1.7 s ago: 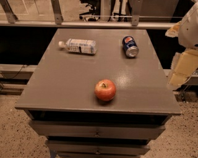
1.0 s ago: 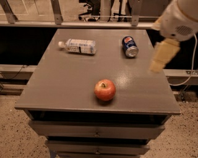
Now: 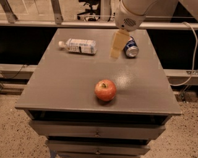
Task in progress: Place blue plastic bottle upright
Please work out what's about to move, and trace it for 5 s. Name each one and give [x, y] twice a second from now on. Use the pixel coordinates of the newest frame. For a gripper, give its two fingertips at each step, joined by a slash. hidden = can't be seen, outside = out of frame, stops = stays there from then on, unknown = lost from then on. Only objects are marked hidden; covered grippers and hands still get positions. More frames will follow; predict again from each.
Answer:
clear plastic bottle with white cap: [79, 47] [79, 47] [79, 47] [79, 47] [79, 47] [79, 47] [79, 47] [79, 47] [79, 47] [78, 42] [78, 37]
robot gripper with yellow fingers: [113, 59]/[119, 23] [99, 53]/[107, 21] [84, 46]/[95, 20] [73, 43]/[85, 21] [67, 47]/[78, 26] [64, 51]/[73, 31] [66, 54]/[74, 34] [68, 57]/[75, 37] [68, 57]/[74, 39] [69, 50]/[73, 35] [69, 44]/[72, 32]

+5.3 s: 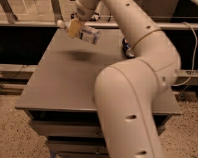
clear plastic bottle with white cap: [81, 31] [88, 31] [93, 30] [103, 28] [107, 29] [108, 32] [109, 35] [113, 40] [116, 45] [119, 47] [122, 49]
robot gripper with yellow fingers: [70, 37]/[74, 26] [76, 34]/[80, 23] [81, 32]/[85, 21] [91, 29]/[95, 19] [96, 30]/[100, 21] [98, 34]/[102, 25] [101, 37]/[104, 28] [105, 42]/[108, 33] [109, 46]/[113, 37] [112, 48]/[115, 39] [115, 50]/[118, 41]

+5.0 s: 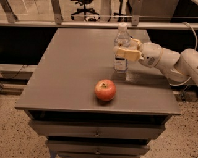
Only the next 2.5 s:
clear plastic bottle with white cap: [122, 49] [123, 51] [124, 53] stops
robot gripper with yellow fingers: [115, 50]/[118, 41] [116, 51]/[120, 43] [117, 52]/[121, 44] [123, 56]/[129, 41] [128, 60]/[137, 39] [132, 63]/[142, 37]

